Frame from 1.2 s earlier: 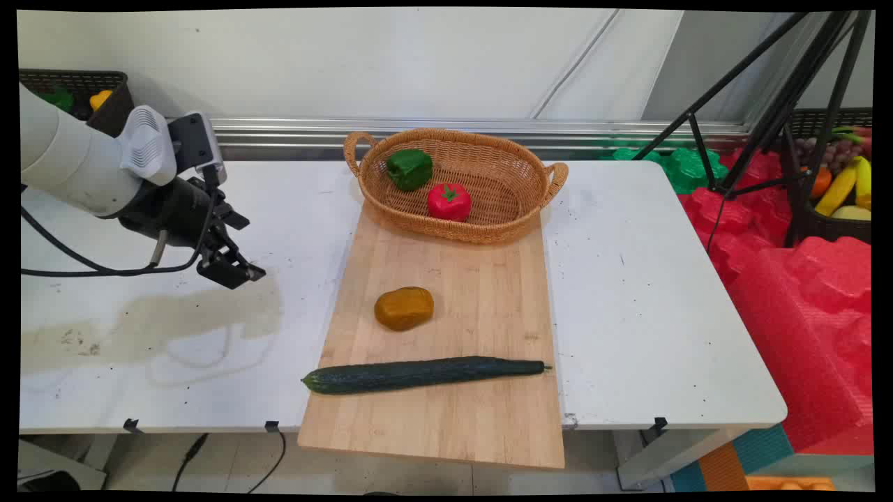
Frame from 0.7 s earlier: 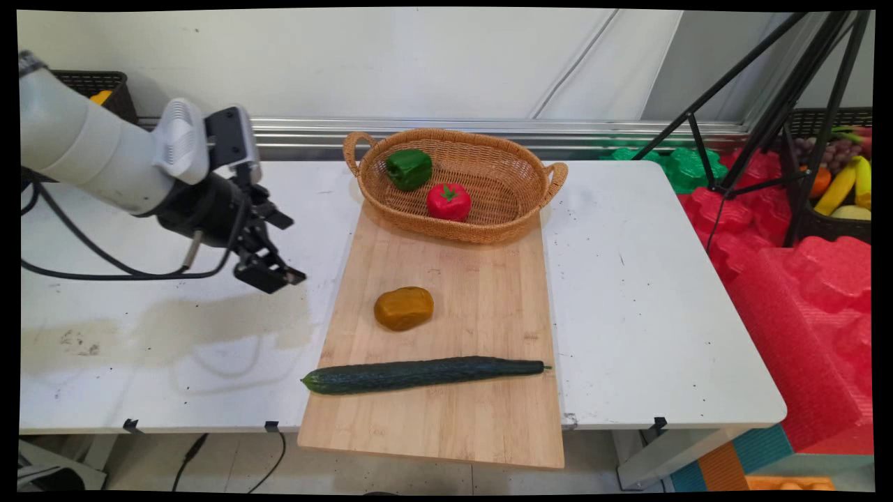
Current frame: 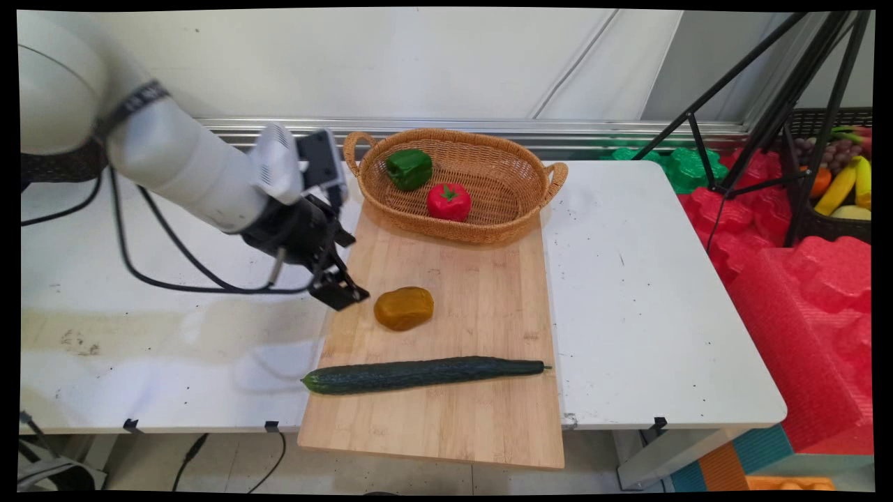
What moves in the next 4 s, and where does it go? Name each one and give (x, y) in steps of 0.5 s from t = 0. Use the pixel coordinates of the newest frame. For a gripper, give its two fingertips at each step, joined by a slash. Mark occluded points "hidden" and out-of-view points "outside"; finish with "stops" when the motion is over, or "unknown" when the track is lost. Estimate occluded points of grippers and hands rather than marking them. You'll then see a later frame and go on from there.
brown potato: (405, 308) (405, 308) (405, 308) (419, 284) (453, 223) (492, 156) (512, 139) (512, 153) (509, 167)
black robot gripper: (367, 294)/(354, 240) (397, 322)/(384, 269) (410, 328)/(398, 284) (425, 303)/(412, 264) (460, 241)/(445, 205) (504, 171)/(485, 140) (529, 148)/(504, 124) (532, 161)/(505, 139) (527, 176)/(502, 153)

